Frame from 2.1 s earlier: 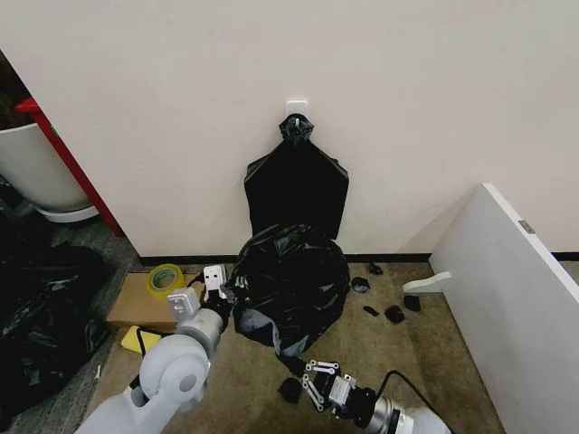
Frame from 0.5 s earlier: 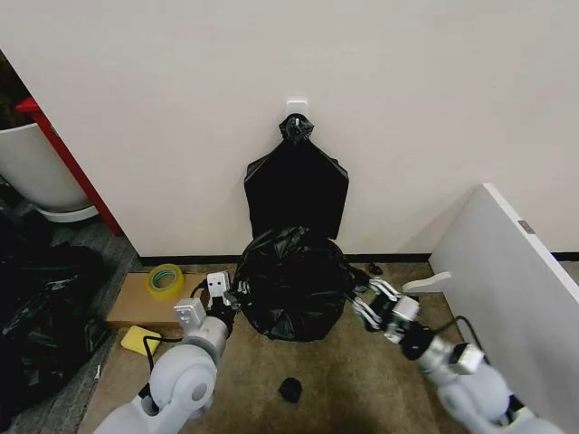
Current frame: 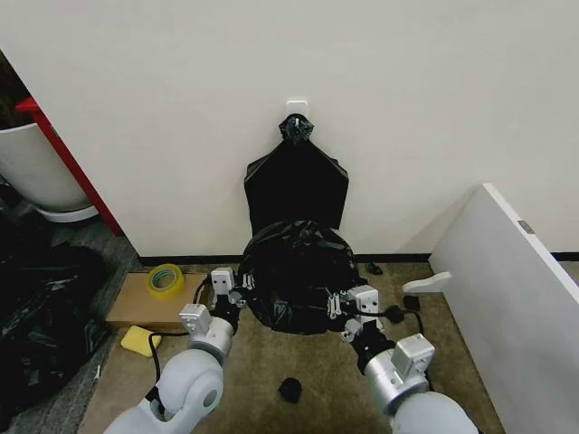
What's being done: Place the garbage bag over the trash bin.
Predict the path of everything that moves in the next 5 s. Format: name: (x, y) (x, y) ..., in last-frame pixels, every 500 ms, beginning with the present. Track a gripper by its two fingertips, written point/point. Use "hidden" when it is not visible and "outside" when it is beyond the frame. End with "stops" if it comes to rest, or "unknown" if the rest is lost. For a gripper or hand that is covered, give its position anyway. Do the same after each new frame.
black garbage bag: (299, 278) (313, 282) (311, 284) (309, 285) stops
white trash bin: (299, 277) (312, 282) (310, 283) stops
robot's left gripper: (250, 261)/(250, 261) (266, 266)/(267, 266) (267, 267)/(267, 267) (266, 269)/(266, 269) (261, 269)/(261, 269) stops
robot's right gripper: (326, 277)/(325, 277) (311, 268)/(311, 268) (317, 263)/(316, 263) (319, 253)/(319, 253) (308, 263)/(308, 263) (305, 288)/(305, 288) (313, 272)/(313, 272) (304, 283)/(304, 283) (313, 278)/(313, 278) (308, 284)/(308, 284) (303, 272)/(303, 272)

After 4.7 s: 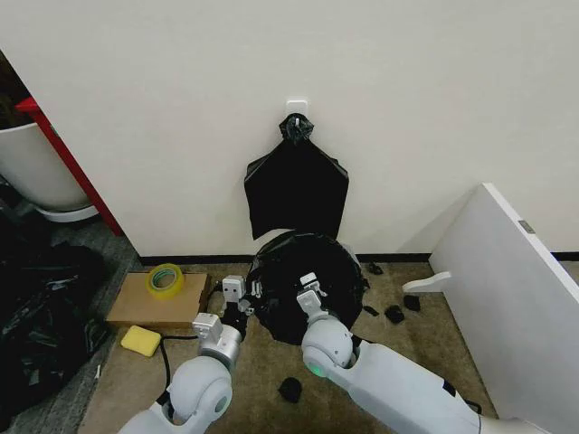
black garbage bag: (306, 287) (305, 287) (305, 287) (301, 285) (289, 278) (291, 281) (281, 278) (271, 276) stops
white trash bin: (307, 284) (307, 284) (307, 285) (303, 283) (291, 276) (293, 277) (283, 274) (273, 272) stops
robot's left gripper: (259, 267)/(259, 267) (259, 269)/(259, 269) (260, 268)/(260, 268) (257, 265)/(258, 265) (248, 264)/(249, 264) (251, 276)/(251, 276) (222, 282)/(222, 282) (221, 282)/(221, 282) (229, 283)/(229, 283) (233, 284)/(233, 284) (233, 285)/(233, 285)
robot's right gripper: (317, 280)/(317, 280) (291, 263)/(291, 263) (307, 254)/(306, 254) (287, 256)/(287, 256) (283, 260)/(270, 269) (358, 249)/(321, 264) (354, 272)/(319, 294) (335, 287)/(318, 301) (322, 292)/(319, 294) (324, 290)/(324, 290) (338, 287)/(337, 287)

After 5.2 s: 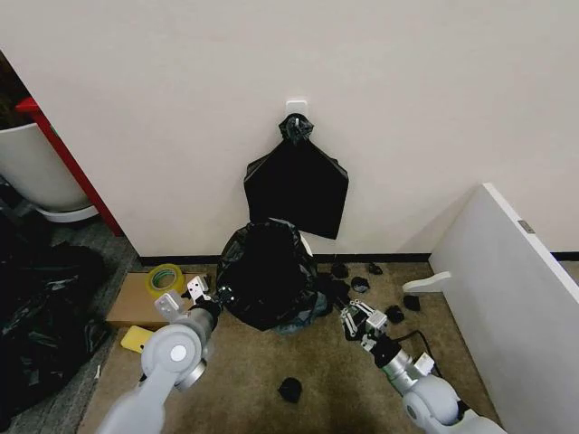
black garbage bag: (271, 277) (271, 277) (272, 278) (274, 280) (275, 279) (279, 280) (285, 296) (288, 305) stops
white trash bin: (272, 273) (273, 274) (274, 274) (275, 276) (276, 275) (282, 276) (294, 285) (299, 291) stops
robot's left gripper: (232, 285)/(232, 284) (232, 286)/(232, 285) (233, 287)/(233, 287) (235, 286)/(235, 286) (233, 282)/(233, 282) (233, 273)/(233, 273) (239, 261)/(239, 261) (248, 272)/(248, 272) (250, 273)/(250, 273) stops
robot's right gripper: (333, 289)/(332, 290) (330, 287)/(317, 300) (326, 292)/(326, 292) (338, 291)/(338, 291) (332, 305)/(329, 308) (360, 292)/(352, 317) (380, 231)/(357, 251) (364, 250)/(343, 283) (359, 255)/(335, 285) (371, 235)/(345, 260) (363, 249)/(337, 275)

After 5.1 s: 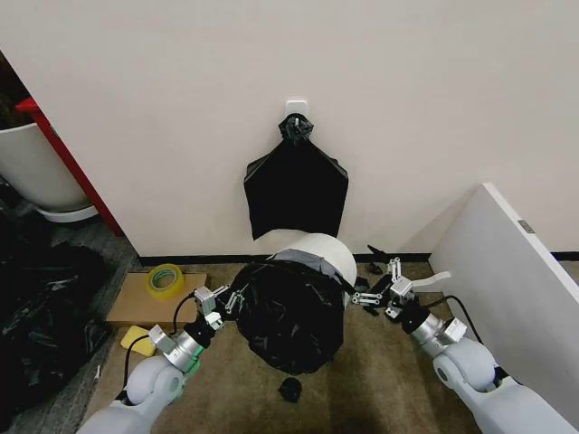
black garbage bag: (289, 310) (289, 303) (287, 292) (285, 282) (284, 275) (283, 273) (283, 279) (284, 299) (285, 319) (289, 327) (291, 326)
white trash bin: (299, 294) (298, 289) (293, 284) (289, 278) (286, 274) (285, 272) (284, 278) (285, 297) (286, 315) (289, 323) (291, 323)
robot's left gripper: (254, 273)/(254, 273) (251, 271)/(251, 271) (227, 269)/(227, 269) (242, 285)/(242, 285) (251, 284)/(251, 284) (252, 285)/(252, 285) (244, 283)/(244, 283) (236, 316)/(237, 316) (239, 325)/(244, 322) (223, 307)/(246, 298) (217, 294)/(250, 280)
robot's right gripper: (366, 248)/(340, 273) (378, 234)/(349, 254) (360, 254)/(335, 283) (342, 282)/(319, 315) (349, 284)/(327, 313) (362, 270)/(338, 297) (363, 283)/(345, 318) (371, 242)/(339, 264) (367, 247)/(336, 270) (368, 248)/(337, 271) (377, 246)/(344, 265)

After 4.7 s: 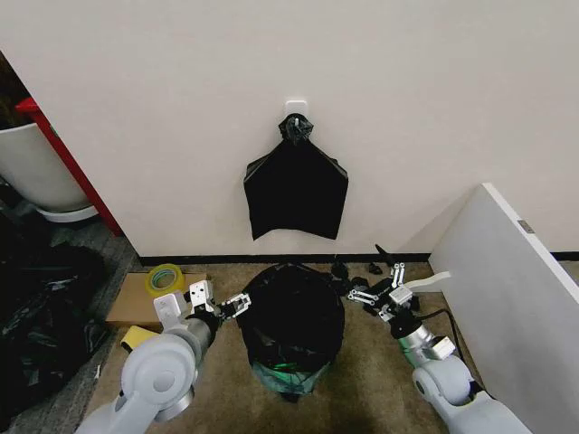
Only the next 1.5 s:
robot's left gripper: (216, 303)/(247, 291) (195, 251)/(231, 242) (188, 256)/(229, 253) (165, 254)/(207, 248)
robot's right gripper: (374, 247)/(342, 267) (390, 241)/(354, 254) (420, 225)/(380, 229) (426, 228)/(385, 233)

